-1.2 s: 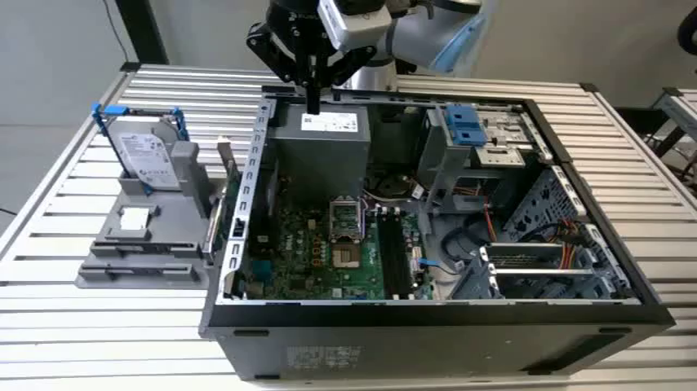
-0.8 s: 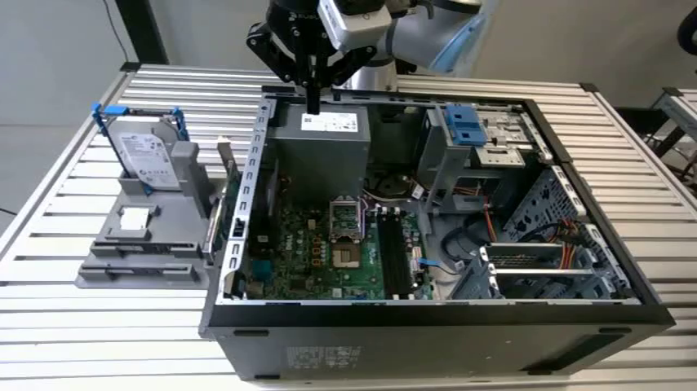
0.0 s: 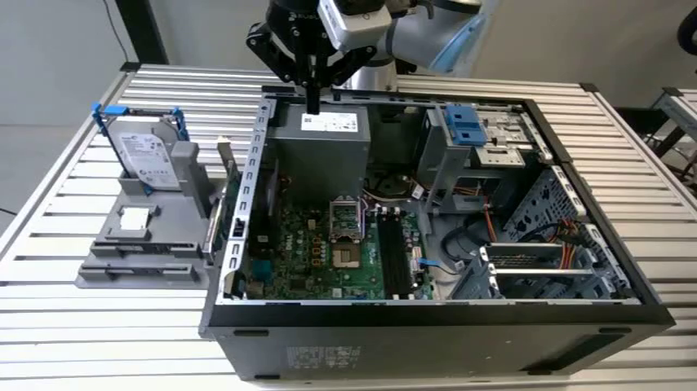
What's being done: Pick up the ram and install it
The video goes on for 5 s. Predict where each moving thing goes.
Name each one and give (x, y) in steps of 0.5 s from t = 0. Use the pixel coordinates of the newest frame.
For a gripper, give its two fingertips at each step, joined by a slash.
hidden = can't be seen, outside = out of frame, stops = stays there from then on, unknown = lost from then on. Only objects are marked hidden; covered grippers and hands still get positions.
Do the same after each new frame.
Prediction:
gripper: (315, 109)/(315, 109) (311, 109)/(311, 109) (303, 109)/(303, 109) (295, 109)/(295, 109) (286, 109)/(286, 109) (277, 108)/(277, 108) (269, 108)/(269, 108) (260, 108)/(260, 108) (251, 108)/(251, 108) (242, 107)/(242, 107) (231, 107)/(231, 107)

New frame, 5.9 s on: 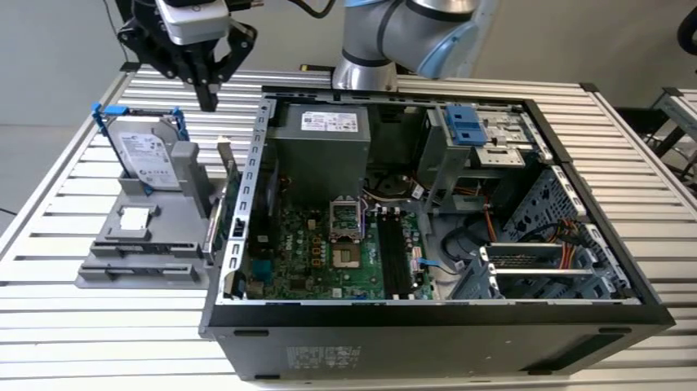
gripper: (213, 107)/(213, 107) (203, 106)/(203, 106) (194, 106)/(194, 106) (184, 106)/(184, 106) (176, 106)/(176, 106) (167, 105)/(167, 105) (159, 105)/(159, 105) (150, 105)/(150, 105) (142, 105)/(142, 105) (135, 104)/(135, 104) (127, 104)/(127, 104)

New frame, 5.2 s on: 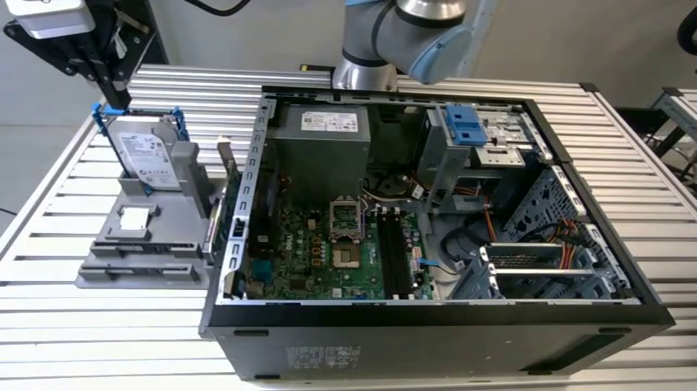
gripper: (123, 104)/(123, 104) (116, 104)/(116, 104) (112, 104)/(112, 104) (111, 105)/(111, 105) (108, 109)/(108, 109) (104, 116)/(104, 116) (99, 124)/(99, 124) (95, 131)/(95, 131) (92, 135)/(92, 135) (89, 141)/(89, 141) (85, 146)/(85, 146)

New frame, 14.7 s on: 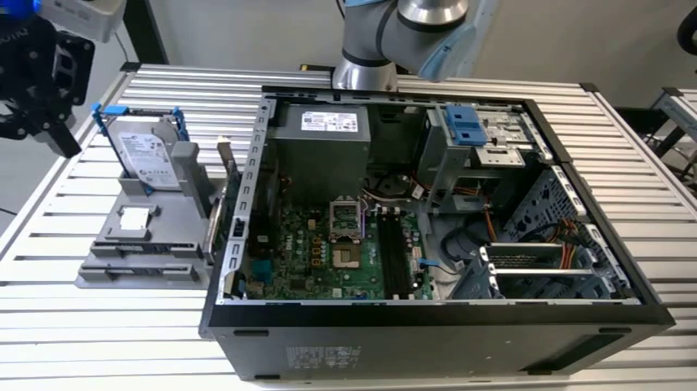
gripper: (68, 151)/(68, 151) (68, 151)/(68, 151) (67, 152)/(67, 152) (68, 152)/(68, 152) (73, 152)/(73, 152) (73, 152)/(73, 152) (73, 153)/(73, 153) (73, 153)/(73, 153) (82, 113)/(48, 176) stops

